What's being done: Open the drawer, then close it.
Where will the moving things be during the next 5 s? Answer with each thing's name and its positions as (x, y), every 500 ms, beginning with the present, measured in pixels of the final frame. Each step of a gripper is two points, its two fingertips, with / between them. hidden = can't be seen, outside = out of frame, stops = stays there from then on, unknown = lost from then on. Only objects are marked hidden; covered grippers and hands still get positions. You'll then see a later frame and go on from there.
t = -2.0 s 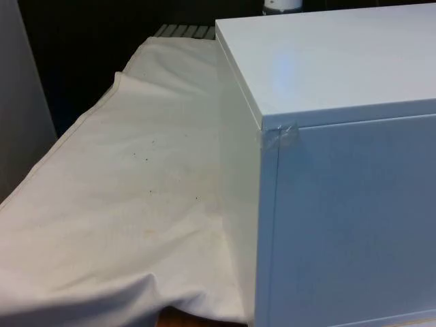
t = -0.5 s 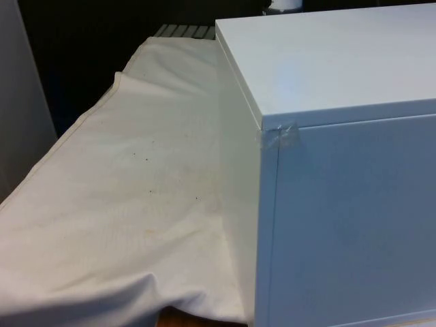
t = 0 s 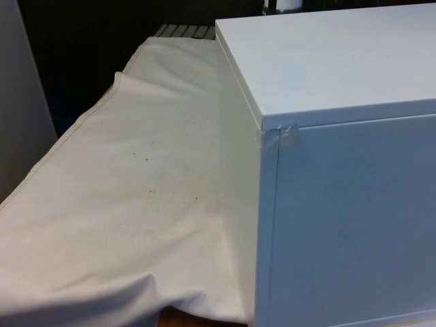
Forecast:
black robot gripper: (272, 19)/(330, 15) (276, 33)/(335, 29) (276, 35)/(336, 31) (286, 36)/(344, 32) (295, 39)/(351, 35) (295, 41)/(351, 37) (293, 39)/(349, 35) (293, 35)/(348, 31) (293, 34)/(344, 30) (295, 37)/(340, 34) (297, 41)/(337, 38)

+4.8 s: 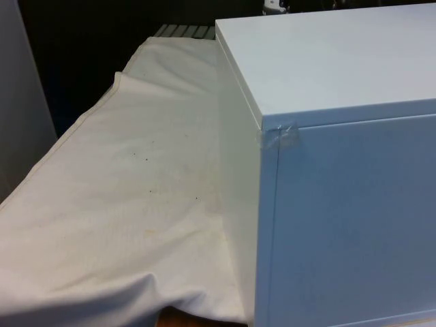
black robot gripper: (296, 41)/(338, 38) (298, 41)/(337, 38) (295, 42)/(330, 39) (289, 42)/(319, 40) (287, 41)/(315, 39) (286, 38)/(308, 36) (289, 37)/(306, 35) (299, 35)/(315, 33) (303, 35)/(319, 33) stops

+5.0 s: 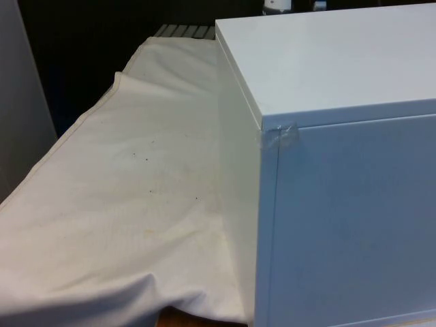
black robot gripper: (303, 36)/(321, 35) (293, 38)/(311, 36) (300, 39)/(317, 38) (305, 41)/(319, 39) (316, 42)/(329, 40) (324, 42)/(334, 41) (323, 42)/(331, 41) (322, 42)/(330, 41) (322, 41)/(329, 40) (323, 39)/(329, 38) (322, 34)/(329, 33)

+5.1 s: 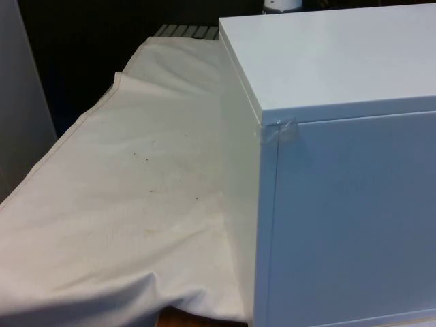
white drawer: hidden hidden hidden (323, 50) (317, 42) (313, 35) (313, 34) (313, 43) (313, 57) stops
black robot gripper: (322, 33)/(328, 32) (318, 27)/(325, 26) (315, 21)/(322, 20) (311, 16)/(318, 15) (305, 12)/(312, 11) (304, 7)/(311, 6) (303, 5)/(310, 4) (301, 15)/(309, 14) (300, 33)/(310, 32) (300, 36)/(311, 35) (298, 39)/(310, 38)

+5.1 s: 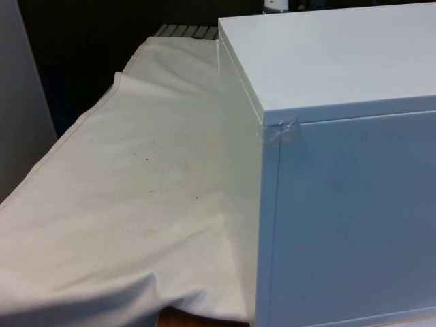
black robot gripper: (297, 40)/(308, 39) (300, 42)/(311, 42) (299, 44)/(310, 43) (298, 45)/(309, 45) (297, 46)/(308, 46) (297, 46)/(308, 46) (297, 46)/(308, 45) (296, 42)/(306, 41) (295, 34)/(306, 33) (301, 35)/(312, 34) (307, 36)/(318, 36)

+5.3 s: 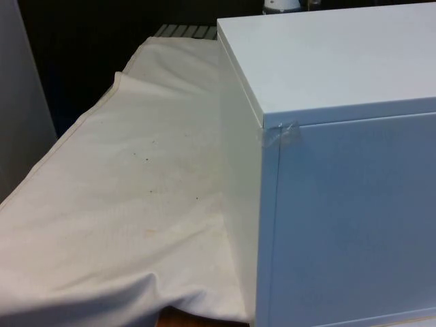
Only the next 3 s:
black robot gripper: (311, 37)/(322, 36) (316, 36)/(327, 35) (321, 36)/(331, 35) (323, 32)/(337, 31) (326, 27)/(343, 26) (325, 22)/(349, 20) (323, 17)/(353, 15)

